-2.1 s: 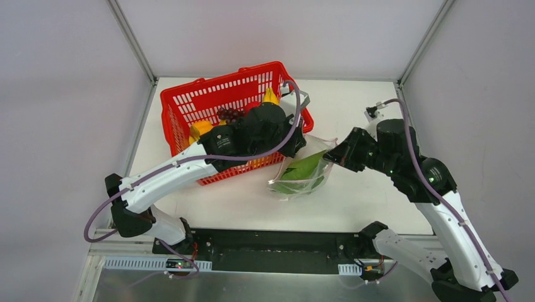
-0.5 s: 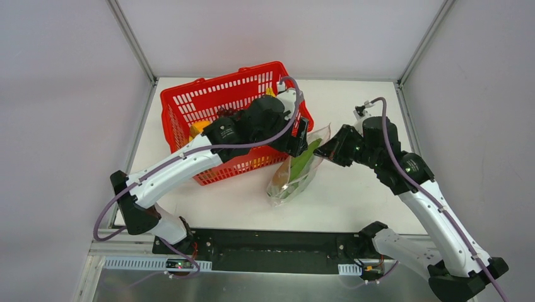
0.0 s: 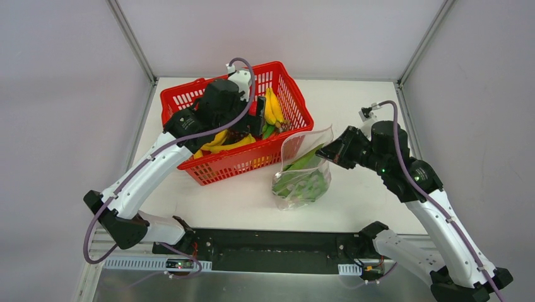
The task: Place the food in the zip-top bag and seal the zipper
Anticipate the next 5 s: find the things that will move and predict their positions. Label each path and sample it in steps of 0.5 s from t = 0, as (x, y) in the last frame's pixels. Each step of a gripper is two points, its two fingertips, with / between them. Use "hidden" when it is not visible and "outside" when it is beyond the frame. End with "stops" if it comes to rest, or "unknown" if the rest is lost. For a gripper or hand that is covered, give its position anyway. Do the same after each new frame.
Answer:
bunch of dark red grapes: (235, 124) (235, 124) (235, 124) (235, 125) (236, 126) (248, 122) (260, 119) (284, 123) (306, 140) (309, 150) (305, 156)
robot's left gripper: (240, 114)/(266, 122) (225, 104)/(251, 107) (219, 115)/(242, 109) (229, 119)/(236, 115) (232, 115)/(232, 115) (225, 103)/(226, 103) (251, 98)/(252, 98) (287, 105)/(288, 106) (313, 127)/(314, 128) (320, 146)/(320, 147) (303, 146)/(304, 147)

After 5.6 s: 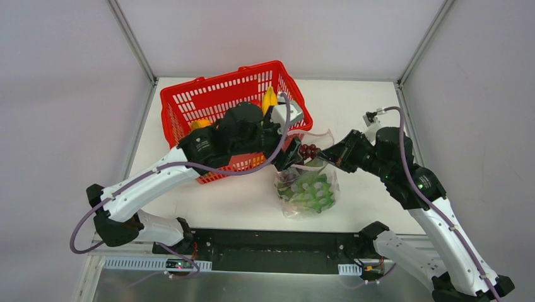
clear zip-top bag: (307, 174) (309, 177) (311, 175) (303, 159) (307, 168) stops
bunch of dark red grapes: (301, 163) (300, 164) (300, 166) (294, 165) (294, 177) stops
green leafy vegetable: (308, 189) (312, 192) (316, 185) (311, 159) (314, 176) stops
robot's left gripper: (288, 136)/(302, 156) (276, 139)/(293, 153) (288, 150)/(288, 150) (283, 143)/(283, 143) (281, 141)/(291, 150) (251, 116)/(276, 128) (243, 99)/(267, 99) (248, 103)/(270, 99) (244, 107)/(262, 99) (249, 112)/(259, 107) (248, 111)/(259, 107)

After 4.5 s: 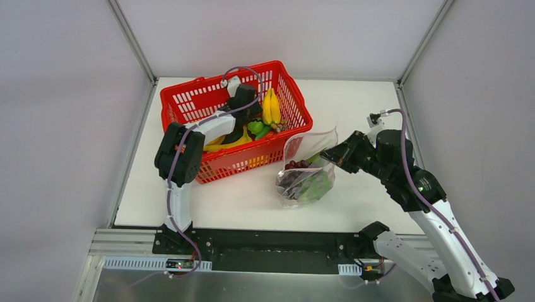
red tomato: hidden hidden (249, 108) (267, 120) (291, 138) (310, 151) (303, 159) (296, 166) stops
robot's left gripper: (249, 112)/(259, 107) (248, 111)/(259, 107) (241, 107)/(254, 104) (262, 107)/(274, 111) (295, 141)/(303, 153) (304, 143)/(313, 157) (300, 137)/(315, 158) (283, 127)/(303, 150) (243, 109)/(269, 115) (245, 108)/(267, 106) (259, 107)/(278, 103)

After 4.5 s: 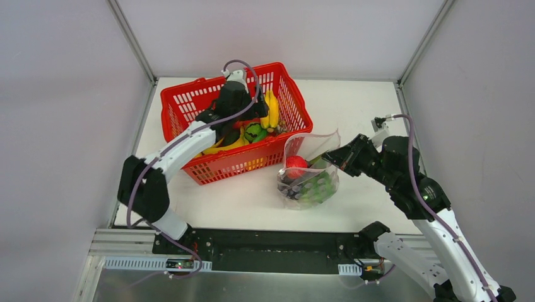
pair of yellow bananas: (269, 110) (269, 111) (267, 113) (252, 120) (237, 127) (240, 131) (247, 135) (249, 135) (249, 136) stops
robot's left gripper: (247, 109)/(268, 106) (260, 107)/(279, 102) (263, 111)/(276, 107) (244, 121)/(258, 118) (229, 120)/(245, 118) (225, 137)/(242, 136) (234, 141)/(245, 141) (227, 129)/(240, 128) (223, 142)/(241, 141) (220, 158)/(236, 162) (224, 161)/(234, 167)

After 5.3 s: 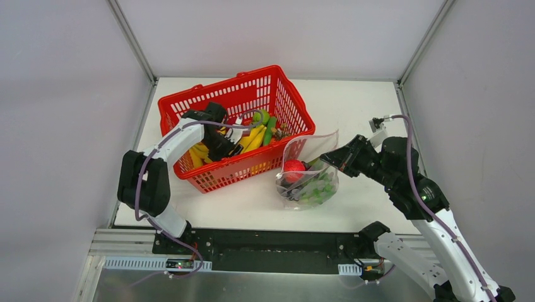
white garlic-like vegetable: hidden hidden hidden (233, 133) (252, 132) (298, 140) (315, 145) (315, 150) (313, 161) stops
robot's left gripper: (228, 169)/(234, 174) (230, 171)/(235, 175) (232, 170)/(232, 170) (228, 148)/(228, 149) (246, 136)/(246, 136) (292, 140)/(293, 141) (308, 149)/(308, 150) (304, 149)/(309, 156) (299, 147)/(307, 161) (216, 127)/(243, 134) (201, 146)/(226, 152)

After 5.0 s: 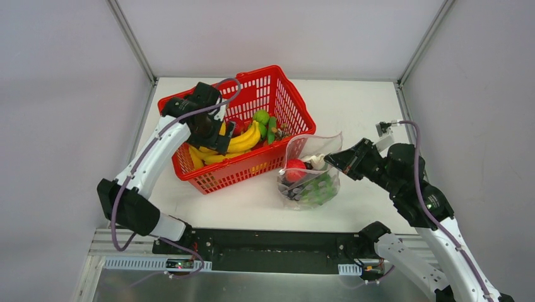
orange-green mango: hidden hidden hidden (201, 145) (201, 145) (201, 147) (204, 150) (210, 146) (218, 137) (241, 131) (270, 134)
robot's left gripper: (202, 146)/(226, 153) (201, 157)/(221, 167) (195, 166)/(214, 176) (196, 174)/(210, 182) (196, 175)/(211, 183) (200, 177)/(212, 183) (200, 171)/(211, 176) (201, 157)/(213, 163) (208, 139)/(220, 143) (224, 129)/(234, 133) (280, 138)/(287, 146)

